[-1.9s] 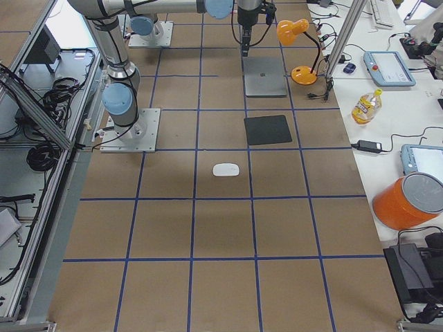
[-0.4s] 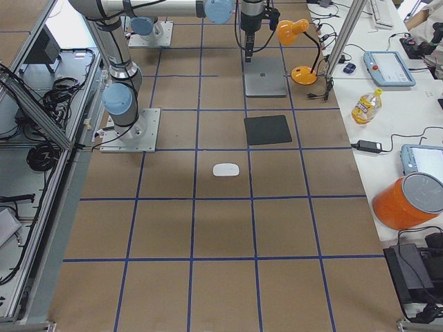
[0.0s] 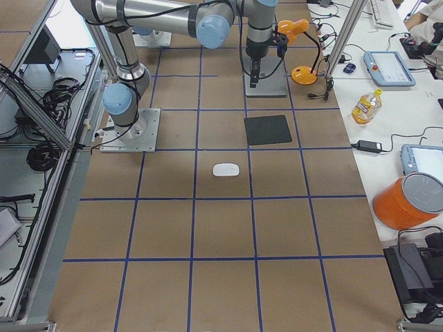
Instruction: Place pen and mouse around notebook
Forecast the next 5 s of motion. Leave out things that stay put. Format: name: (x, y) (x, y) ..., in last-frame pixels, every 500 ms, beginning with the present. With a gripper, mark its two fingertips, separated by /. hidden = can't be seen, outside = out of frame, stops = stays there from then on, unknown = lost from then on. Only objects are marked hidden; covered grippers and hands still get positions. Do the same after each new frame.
white computer mouse: (226, 169) (226, 169) (226, 169) (226, 169) (226, 169) (226, 169) (226, 170) (229, 168) (243, 155) (258, 139) (270, 124)
right gripper: (253, 88)/(253, 81) (254, 124)/(254, 116) (245, 149)/(245, 140) (235, 174)/(236, 165) (231, 177)/(232, 167) (228, 179)/(228, 167) (227, 178)/(228, 167) (230, 175)/(231, 163) (244, 162)/(245, 151) (260, 146)/(260, 136) (272, 130)/(272, 121)

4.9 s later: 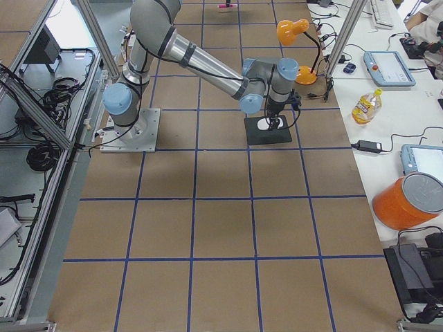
pink pen: (228, 6) (232, 10) (236, 15) (237, 25) (237, 30) hidden hidden (226, 75) stops
left gripper: (228, 7)/(228, 4) (233, 12)/(232, 9) (237, 16)/(235, 14) (238, 26)/(235, 24) (238, 31)/(235, 29) outside outside (228, 73)/(225, 73) (233, 67)/(226, 67) (239, 59)/(228, 59) (244, 53)/(229, 52)
right gripper: (272, 129)/(272, 120) (272, 130)/(271, 121) (271, 131)/(271, 122) (271, 133)/(271, 122) (265, 117)/(265, 108) (256, 90)/(256, 83) (251, 76)/(251, 69) (246, 62)/(246, 55) (245, 56)/(245, 50) stops

